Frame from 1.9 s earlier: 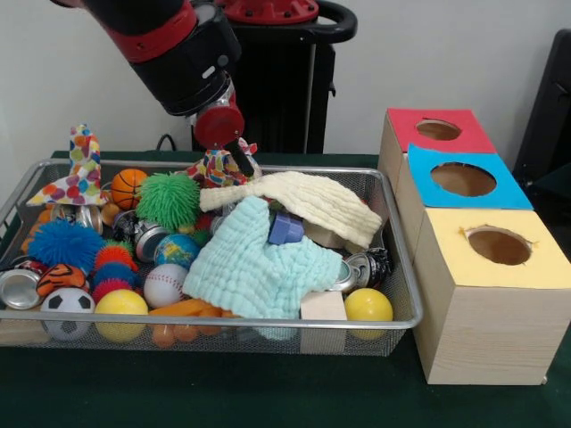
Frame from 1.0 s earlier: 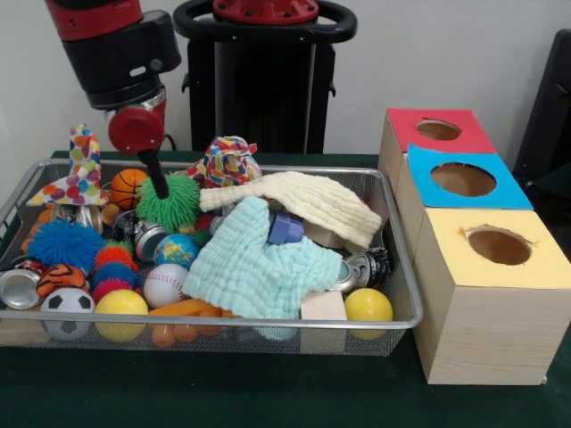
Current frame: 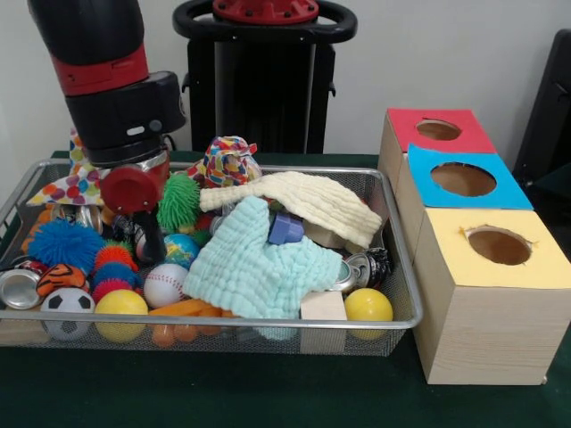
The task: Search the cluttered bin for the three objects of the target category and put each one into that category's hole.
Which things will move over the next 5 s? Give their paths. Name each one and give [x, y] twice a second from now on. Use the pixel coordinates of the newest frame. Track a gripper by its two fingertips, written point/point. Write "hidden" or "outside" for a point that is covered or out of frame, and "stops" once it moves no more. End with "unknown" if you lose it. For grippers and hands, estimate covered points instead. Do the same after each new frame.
mint green cloth: [259, 267] [259, 267] [259, 267] [259, 267] [268, 267] [276, 266] [263, 261] [252, 261] stops
crushed clear plastic bottle: [232, 223] [232, 223] [232, 223] [233, 222] [247, 217] hidden [223, 210] [197, 212] [187, 213] [185, 217] [185, 218]
gripper: [165, 256]/[165, 256] [191, 249]/[191, 249] [208, 244]/[208, 244] [223, 255]/[223, 255] [247, 255]/[246, 251] [252, 255]/[247, 238] [212, 248]/[209, 231] [176, 245]/[174, 228] [159, 243]/[159, 226] [150, 263]/[153, 246] [158, 276]/[158, 261]

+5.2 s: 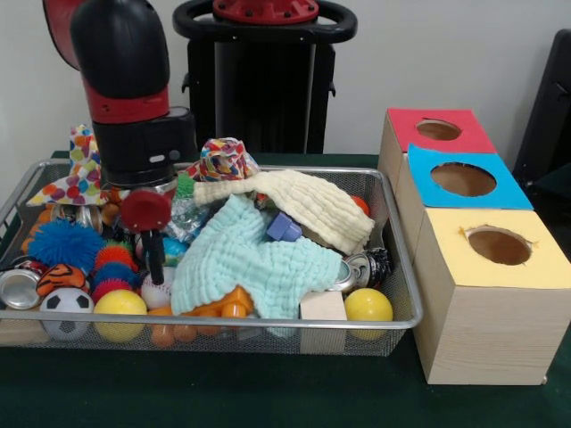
mint green cloth: [252, 263] [253, 264] [261, 266] [267, 267] [272, 268] [278, 265] [281, 260] [283, 256] [282, 255] [288, 251] [312, 224]
cream cloth: [303, 205] [303, 205] [305, 205] [306, 205] [310, 205] [315, 204] [318, 202] [319, 200] [319, 199] [319, 197] [316, 195]
purple toy block: [284, 228] [284, 228] [286, 229] [288, 229] [292, 230] [301, 230] [311, 229] [315, 229] [315, 229] [320, 231] [327, 235]
gripper: [161, 278]/[160, 262] [177, 281]/[176, 268] [207, 278]/[207, 265] [224, 277]/[226, 265] [235, 271]/[236, 260] [277, 241]/[277, 232] [307, 215]/[307, 215] [311, 212]/[311, 212] [309, 208]/[309, 208] [320, 198]/[320, 198] [347, 144]/[347, 144]

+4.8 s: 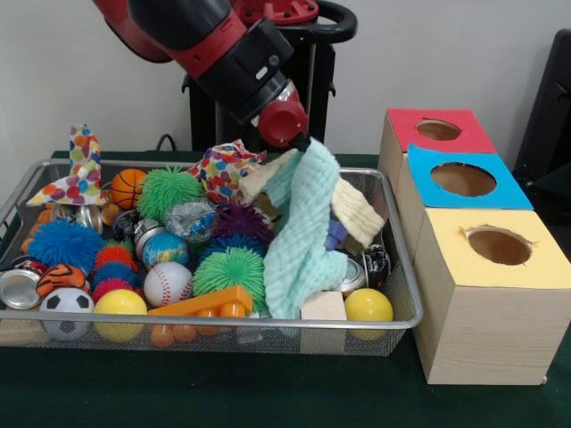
mint green cloth: [304, 235] [332, 200] [375, 160] [393, 134] [400, 97] [363, 54] [308, 45] [294, 97] [283, 170] [285, 176] [285, 176]
cream cloth: [319, 193] [311, 197] [311, 204] [314, 205] [316, 205] [316, 205] [316, 205] [316, 208] [316, 215] stops
gripper: [334, 168]/[334, 168] [367, 124]/[367, 124] [419, 77]/[419, 77] [435, 42]/[435, 42] [443, 8]/[443, 8] outside outside [291, 15]/[291, 15] [268, 72]/[268, 72] [229, 77]/[229, 77] [173, 97]/[173, 97]

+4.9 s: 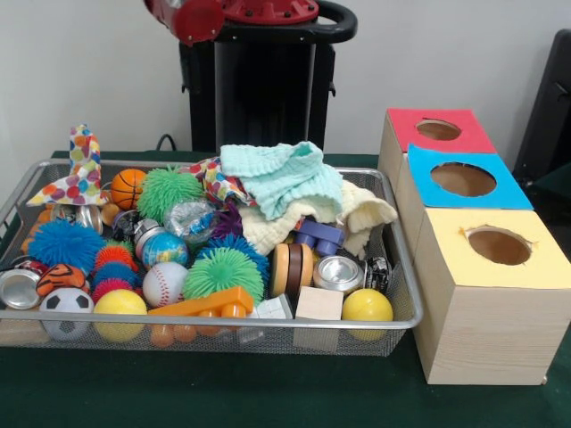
gripper: [183, 88]/[183, 88] [159, 132]/[159, 132] [171, 172]/[171, 172] [153, 178]/[153, 178] [124, 198]/[124, 198] [137, 210]/[137, 210] [154, 193]/[154, 193] [171, 201]/[171, 201] [207, 226]/[207, 226] [218, 222]/[218, 222] [194, 182]/[194, 182]

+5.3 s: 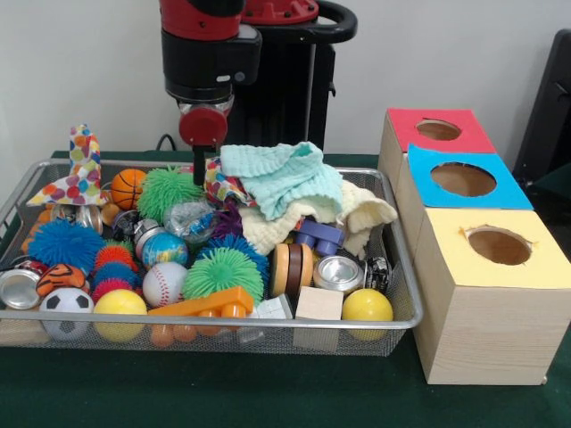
gripper: [196, 175]/[196, 175] [195, 193]/[195, 193] [191, 201]/[191, 201] [176, 195]/[176, 195] [156, 185]/[156, 185] [162, 206]/[162, 206] [162, 222]/[162, 222] [163, 225]/[163, 225] [140, 214]/[140, 214] [140, 214]/[140, 214] [174, 216]/[174, 216]

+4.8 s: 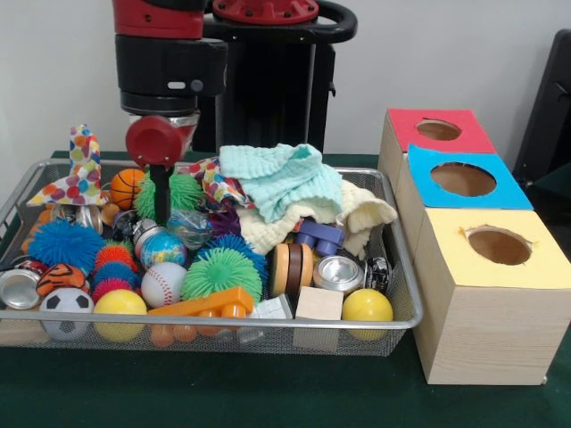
crushed clear plastic bottle: [189, 228] [189, 228] [189, 228] [189, 228] [188, 227] [182, 221] [173, 212] [182, 217] [199, 231] stops
gripper: [162, 217]/[162, 217] [183, 212]/[183, 212] [188, 207]/[188, 207] [196, 213]/[196, 213] [206, 222]/[206, 222] [185, 214]/[185, 214] [160, 205]/[160, 205] [109, 203]/[116, 191] [107, 187]/[113, 175] [125, 159]/[132, 148] [146, 133]/[152, 123]

